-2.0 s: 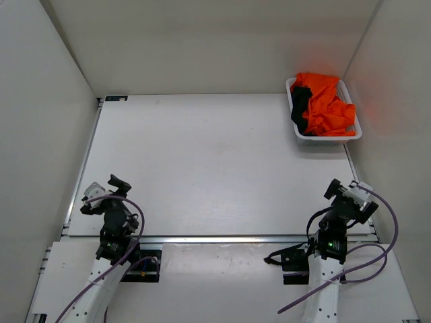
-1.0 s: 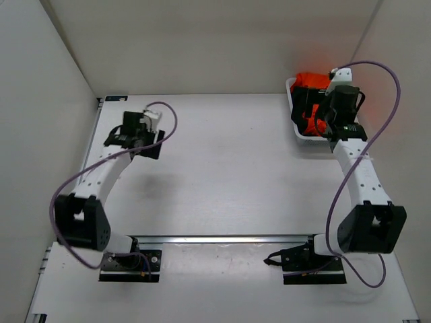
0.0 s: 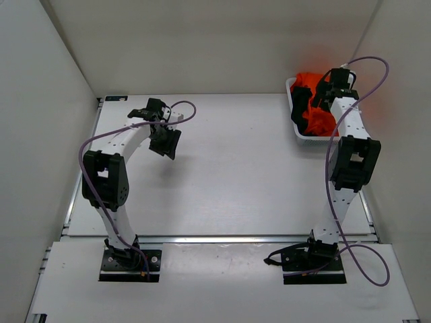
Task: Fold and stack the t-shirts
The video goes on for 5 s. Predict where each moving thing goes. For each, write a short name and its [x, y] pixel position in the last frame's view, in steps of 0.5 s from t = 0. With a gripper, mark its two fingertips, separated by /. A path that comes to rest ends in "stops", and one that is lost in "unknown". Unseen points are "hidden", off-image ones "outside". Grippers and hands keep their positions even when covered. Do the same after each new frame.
orange t-shirt: [326, 105] [326, 104] [326, 93] [322, 59] [251, 83] [207, 170] [207, 169] [208, 167] [209, 167] [211, 166] [216, 165]
robot's left gripper: [164, 154]/[175, 158] [162, 155]/[173, 159] [160, 152]/[171, 157] [154, 142]/[165, 147] [129, 131]/[144, 133] [130, 144]/[146, 147] [118, 177]/[133, 172] [106, 169]/[125, 160] [88, 170]/[108, 157] [88, 173]/[107, 159] [118, 151]/[139, 147]
robot's right gripper: [318, 106]/[335, 111] [321, 114]/[321, 114] [343, 55]/[343, 55] outside outside [242, 110]/[262, 112] [178, 187]/[192, 172] [158, 193]/[173, 179] [158, 199]/[173, 189] [166, 196]/[166, 196] [197, 91]/[197, 91]

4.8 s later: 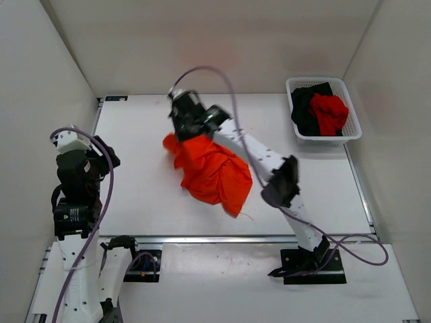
orange t-shirt: [212, 166] [222, 163] [228, 161] [230, 161] [230, 162] [225, 141] [218, 135] [207, 160] [208, 120] [221, 100] [219, 154]
robot's left gripper: [91, 158]/[112, 147] [167, 167]/[185, 174] [190, 179]/[201, 199] [182, 180]/[193, 197] [187, 194]/[187, 194] [136, 61]/[136, 61] [144, 146]/[144, 146] [144, 177]/[144, 177] [136, 53]/[136, 53] [152, 118]/[152, 118] [146, 174]/[146, 174]
robot's right gripper: [176, 138]/[176, 138] [255, 100]/[255, 100] [267, 124]/[267, 124] [271, 132]/[271, 132] [272, 131]/[272, 131] [299, 70]/[299, 70] [273, 157]/[273, 157] [270, 180]/[270, 180] [286, 47]/[286, 47] [278, 129]/[278, 129] [266, 185]/[266, 185]

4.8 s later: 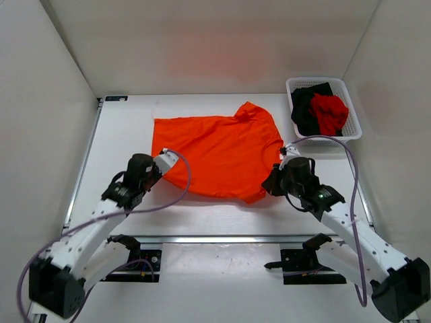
orange t-shirt: [220, 153] [218, 155] [216, 157] [214, 158] [215, 157] [214, 157] [214, 157] [214, 158] [215, 164] [217, 171] [218, 172]
robot's left gripper: [148, 171]/[148, 171] [138, 194]/[138, 194] [133, 192]/[133, 192] [135, 185]/[135, 185] [136, 176]/[138, 178] [127, 154]/[140, 161] [133, 185]/[145, 187] [143, 188]/[143, 188] [139, 197]/[139, 197] [117, 193]/[139, 200] [127, 191]/[148, 200]
robot's right gripper: [263, 184]/[263, 184] [265, 188]/[265, 188] [258, 159]/[258, 159] [257, 157]/[257, 157] [261, 156]/[261, 156] [268, 144]/[281, 147] [275, 171]/[287, 177] [279, 182]/[279, 182] [285, 193]/[288, 195] [272, 183]/[272, 183] [257, 193]/[257, 193]

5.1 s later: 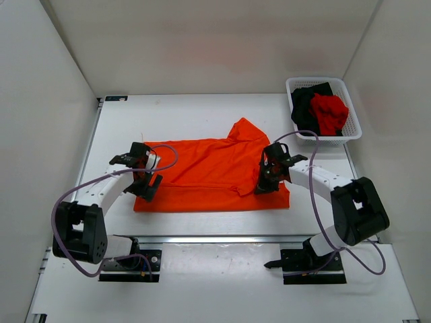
robot's left gripper: [126, 191]/[147, 200] [126, 191]/[147, 199] [125, 191]/[146, 199] [184, 139]/[198, 161] [229, 161]/[239, 179] [234, 170]/[244, 187] [238, 177]/[242, 184] [233, 170]/[236, 174] [225, 168]/[237, 184] [220, 142]/[235, 159] [147, 145]/[168, 152]
robot's right gripper: [255, 192]/[255, 192] [250, 183]/[250, 183] [245, 165]/[245, 165] [263, 153]/[266, 154] [260, 163]/[261, 163] [262, 177]/[262, 177] [264, 183]/[264, 183] [266, 188]/[266, 188] [266, 183]/[267, 184] [267, 155]/[270, 156] [249, 131]/[253, 132]

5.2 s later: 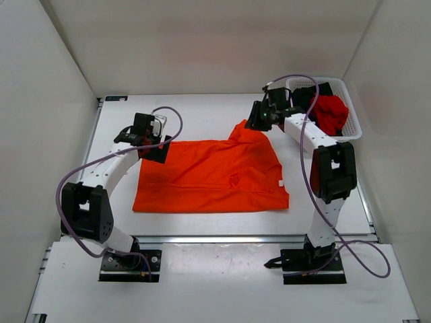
orange t-shirt: [218, 174] [218, 174] [218, 174] [215, 173] [212, 172] [213, 173] [207, 185] [205, 185] stops
robot's left gripper: [140, 152]/[162, 158] [129, 154]/[150, 155] [135, 147]/[155, 147] [141, 145]/[156, 146] [152, 143]/[152, 143] [150, 148]/[150, 148] [145, 158]/[145, 158] [143, 164]/[143, 164] [146, 140]/[146, 140] [143, 167]/[143, 167] [143, 168]/[144, 168]
robot's right gripper: [246, 126]/[249, 127] [241, 113]/[249, 115] [243, 123]/[252, 124] [244, 124]/[244, 124] [244, 126]/[244, 126] [250, 121]/[250, 121] [258, 164]/[258, 164] [255, 169]/[255, 169] [255, 147]/[255, 147] [256, 174]/[256, 174] [254, 177]/[254, 178]

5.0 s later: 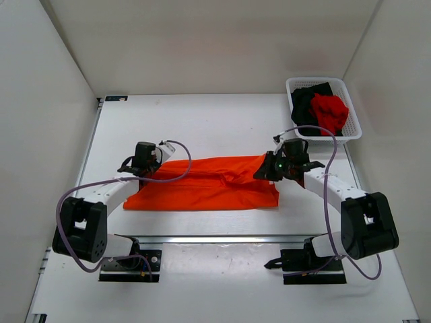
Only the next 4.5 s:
robot's left gripper: [143, 167]/[143, 167] [136, 166]/[147, 176] [132, 158]/[145, 162] [140, 171]/[147, 173] [142, 175]/[143, 175] [141, 162]/[142, 163] [134, 138]/[135, 139] [130, 157]/[131, 157] [130, 177]/[131, 177] [129, 175]/[130, 175]
robot's right gripper: [254, 176]/[254, 176] [259, 184]/[262, 185] [255, 173]/[259, 174] [256, 179]/[262, 180] [256, 185]/[259, 185] [255, 175]/[255, 175] [253, 137]/[253, 137] [260, 156]/[260, 156] [261, 175]/[261, 175] [261, 171]/[261, 171]

